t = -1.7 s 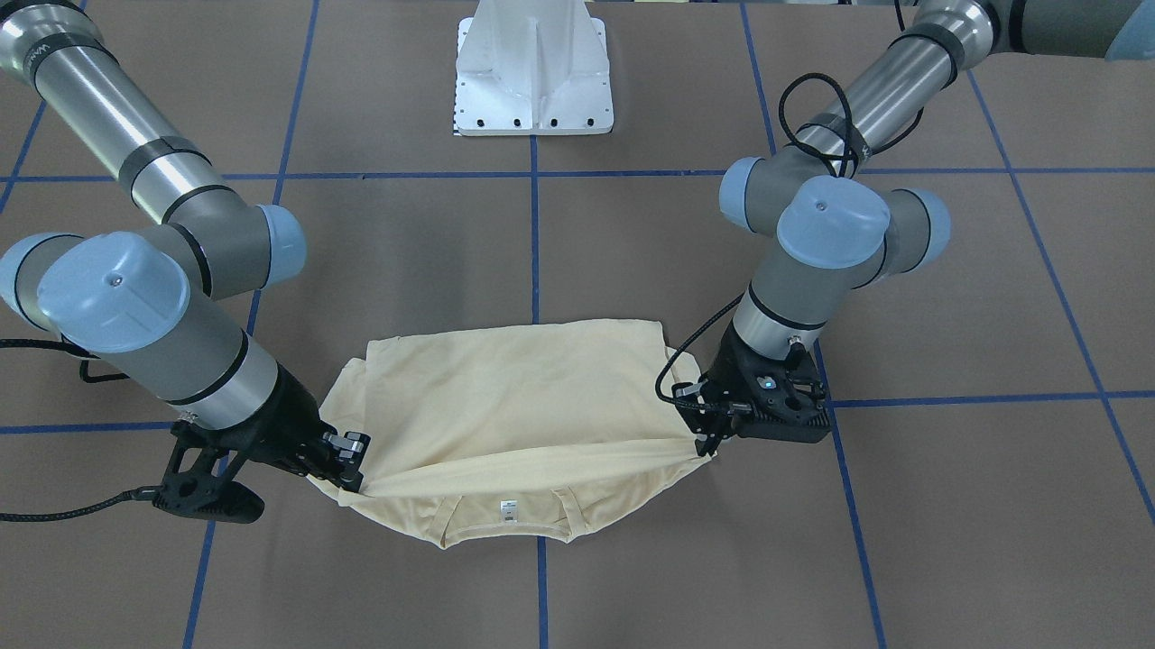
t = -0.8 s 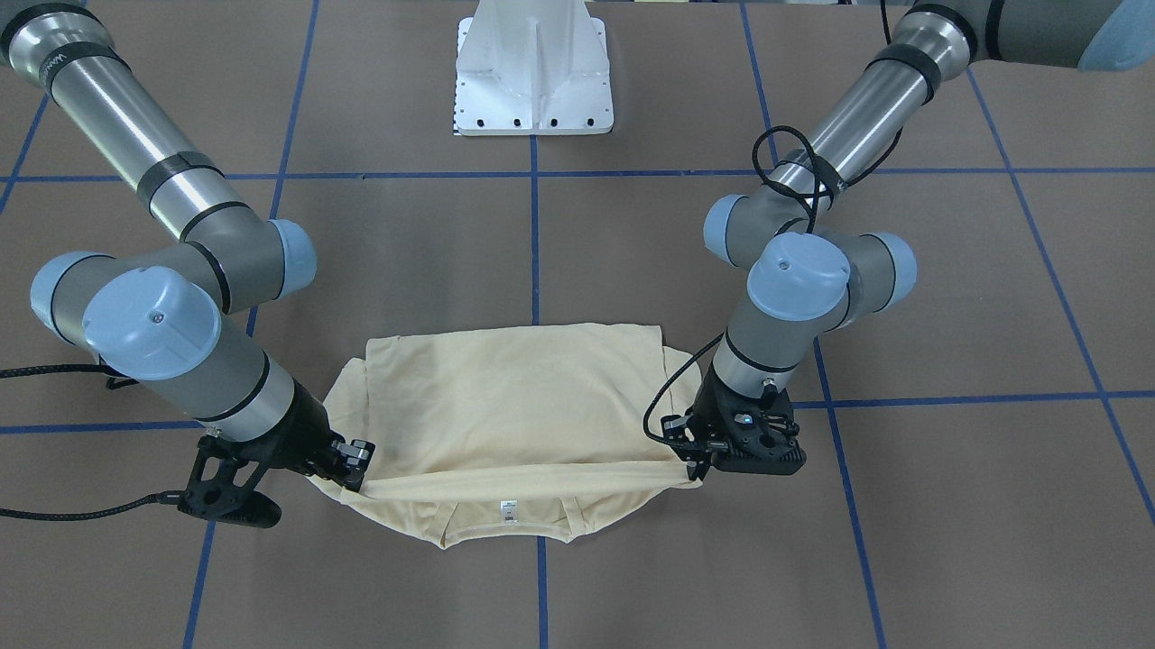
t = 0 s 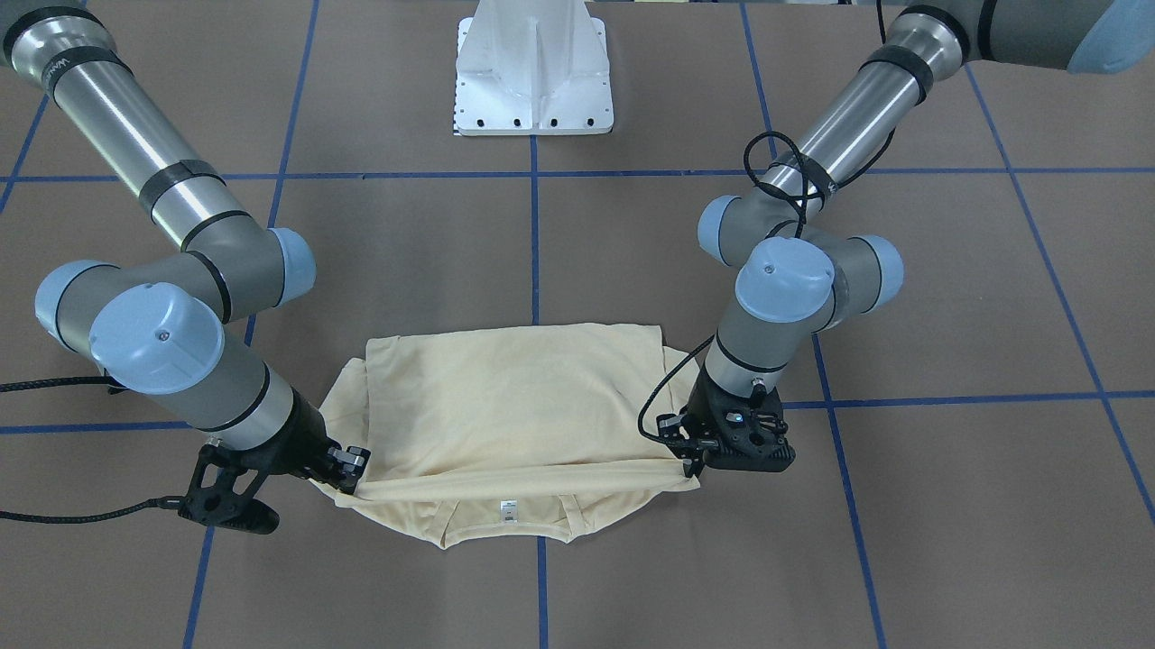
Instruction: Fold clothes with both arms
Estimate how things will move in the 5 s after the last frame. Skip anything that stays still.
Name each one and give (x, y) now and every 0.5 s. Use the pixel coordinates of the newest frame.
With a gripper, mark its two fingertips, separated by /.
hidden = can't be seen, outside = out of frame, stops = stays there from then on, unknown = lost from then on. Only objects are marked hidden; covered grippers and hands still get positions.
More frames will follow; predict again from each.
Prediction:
cream T-shirt: (511, 429) (510, 429) (509, 429) (509, 429) (509, 429) (509, 429) (509, 429) (509, 429) (509, 429) (511, 391) (514, 345)
robot's left gripper: (690, 473)/(688, 473) (681, 473)/(679, 473) (705, 473)/(657, 468) (726, 465)/(657, 458) (734, 451)/(666, 443) stops
robot's right gripper: (352, 487)/(351, 487) (355, 485)/(355, 485) (366, 496)/(335, 492) (387, 481)/(321, 472) (405, 379)/(343, 371) (411, 346)/(352, 335) (407, 351)/(350, 340) (395, 351)/(379, 348) (395, 345)/(393, 345) (431, 289)/(430, 289) (477, 203)/(476, 203)

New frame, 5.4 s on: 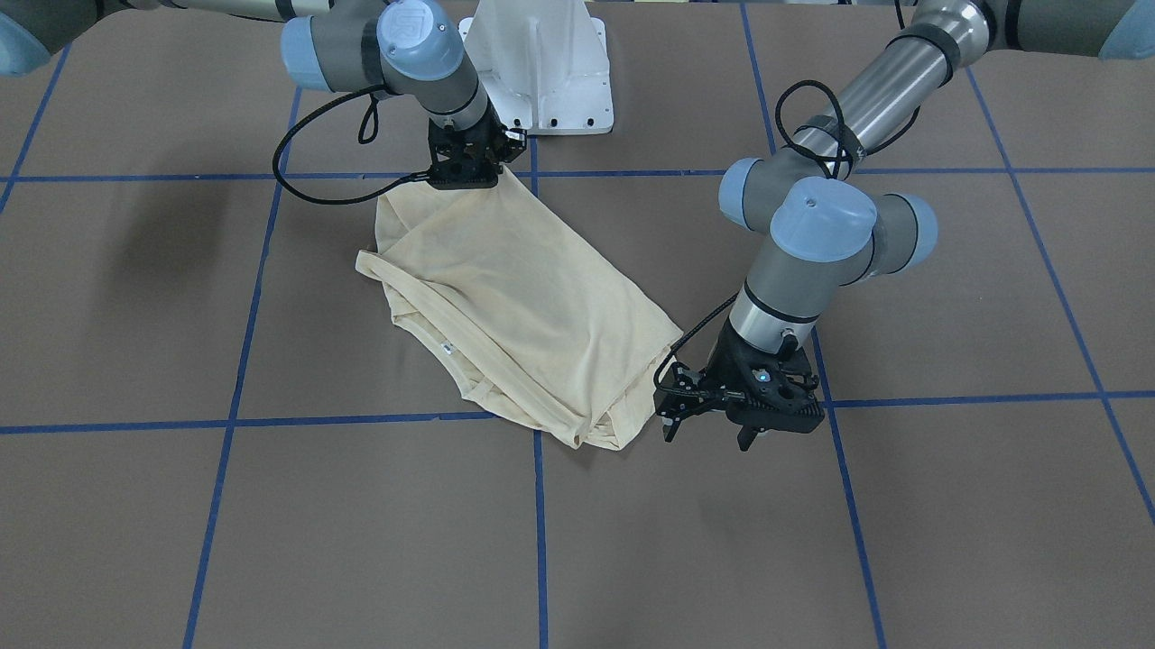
robot's left gripper: (737, 447)/(669, 438) (736, 445)/(667, 435) (740, 401)/(675, 388) (706, 350)/(646, 341) (701, 335)/(644, 337) (695, 327)/(642, 331) (682, 323)/(637, 326) (675, 324)/(636, 326) (655, 323)/(644, 323) (648, 323)/(647, 323) (652, 339)/(651, 339)
robot's right gripper: (499, 170)/(497, 170) (518, 164)/(487, 165) (487, 232)/(425, 231) (441, 275)/(375, 273) (429, 284)/(362, 282) (426, 287)/(359, 284) (424, 289)/(357, 285) (424, 289)/(357, 286) (421, 289)/(355, 286) (418, 292)/(351, 288) (412, 298)/(345, 293)

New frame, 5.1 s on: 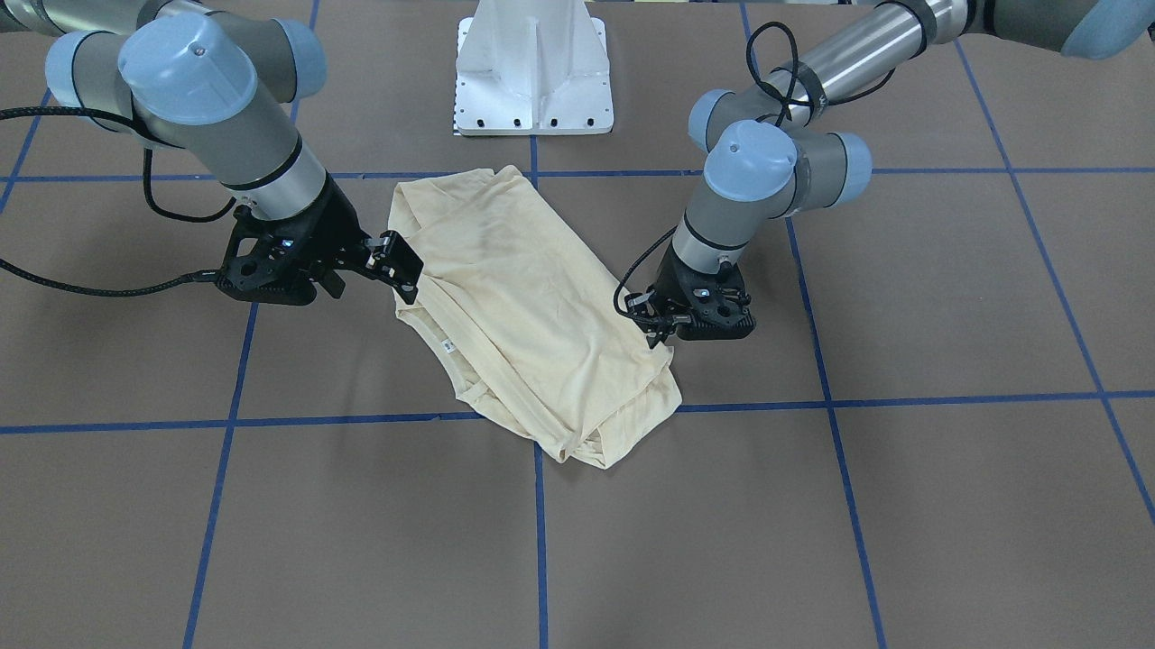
cream T-shirt: (532, 314) (541, 342) (553, 369) (563, 392) stops
robot's left gripper: (652, 344)/(651, 344) (654, 400)/(653, 400) (664, 470)/(662, 470) (667, 498)/(666, 498) (688, 506)/(655, 502) (785, 492)/(717, 482) (836, 449)/(769, 433) (843, 449)/(776, 432) stops
robot's right gripper: (411, 299)/(345, 294) (407, 303)/(340, 298) (404, 306)/(337, 300) (402, 309)/(335, 303) (408, 315)/(340, 310) (450, 315)/(380, 317) (519, 312)/(453, 318) (515, 293)/(453, 300) (509, 288)/(449, 297) (507, 286)/(449, 295) (498, 291)/(438, 299)

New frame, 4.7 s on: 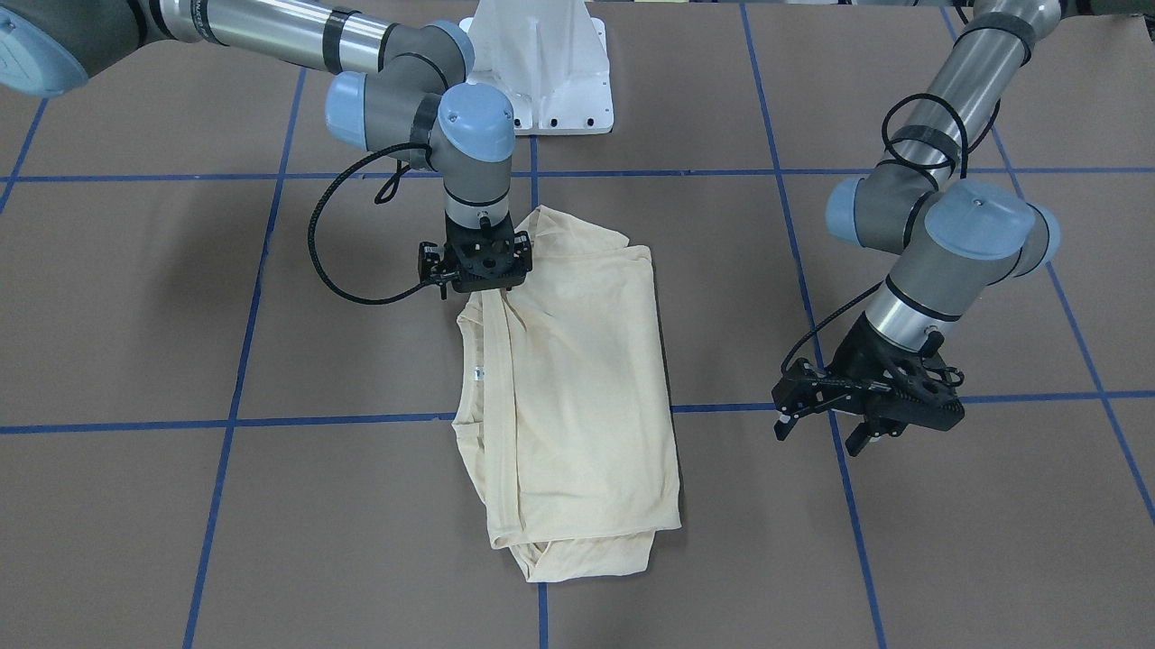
robot's right gripper: (505, 287)/(447, 296) (493, 292)/(434, 299) (473, 300)/(413, 305) (453, 303)/(392, 308) (450, 308)/(387, 314) (470, 314)/(406, 325) (494, 348)/(431, 368) (495, 376)/(447, 393) (501, 380)/(464, 393) (504, 377)/(469, 390) (499, 380)/(474, 389)

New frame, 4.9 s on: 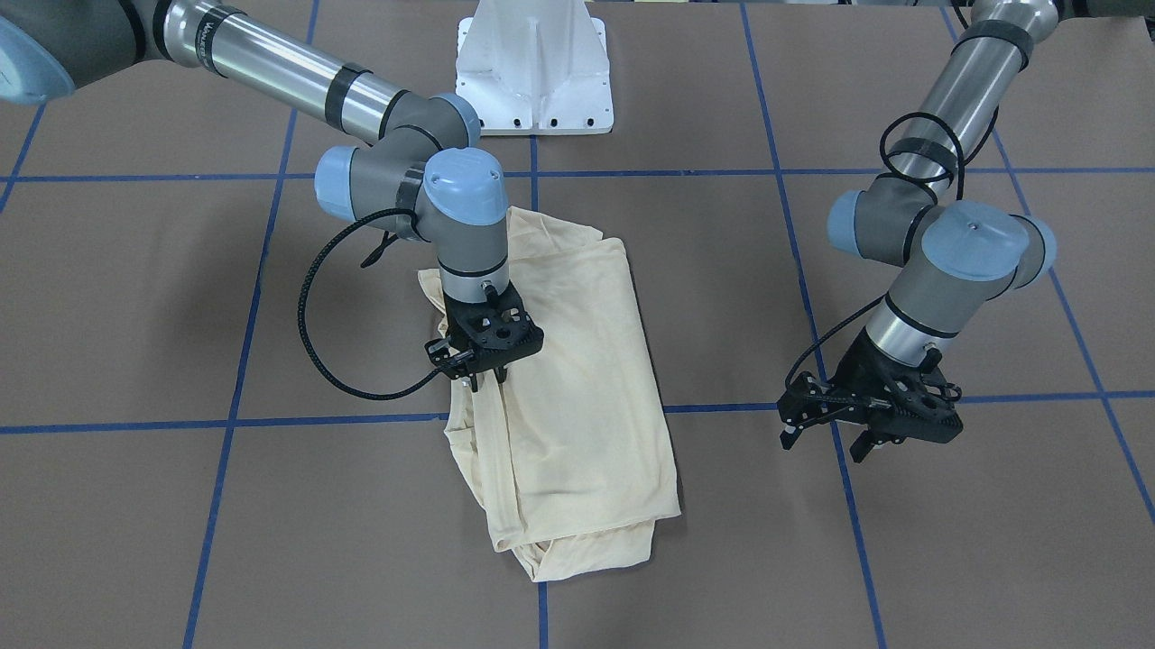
robot's right gripper: (500, 379)/(473, 389) (487, 385)/(482, 387) (477, 393)/(476, 394) (460, 394)/(458, 394) (448, 388)/(447, 388) (437, 386)/(434, 387) (435, 386)/(420, 391) (428, 393)/(415, 397) (449, 383)/(420, 393) (450, 350)/(406, 363) (459, 320)/(401, 331)

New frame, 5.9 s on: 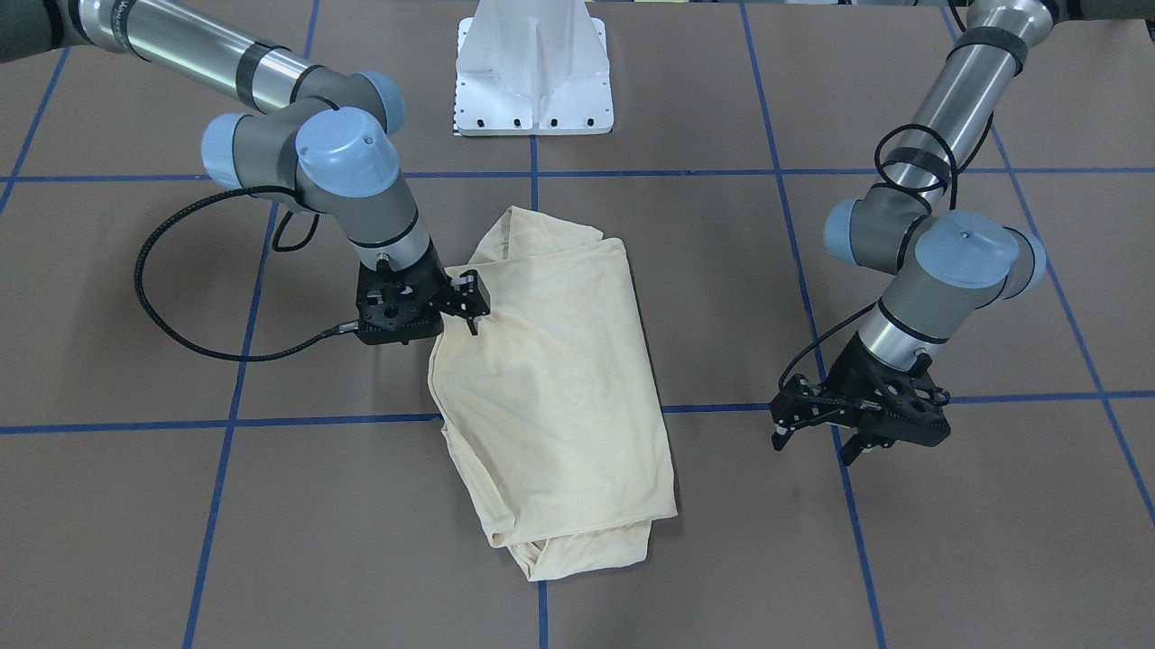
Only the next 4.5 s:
robot's right gripper: (473, 332)/(410, 341) (504, 400)/(438, 410) (507, 460)/(440, 472) (502, 479)/(437, 492) (485, 493)/(419, 505) (441, 520)/(372, 533) (445, 504)/(370, 522) (440, 384)/(368, 397) (460, 315)/(397, 317) (452, 291)/(394, 289)

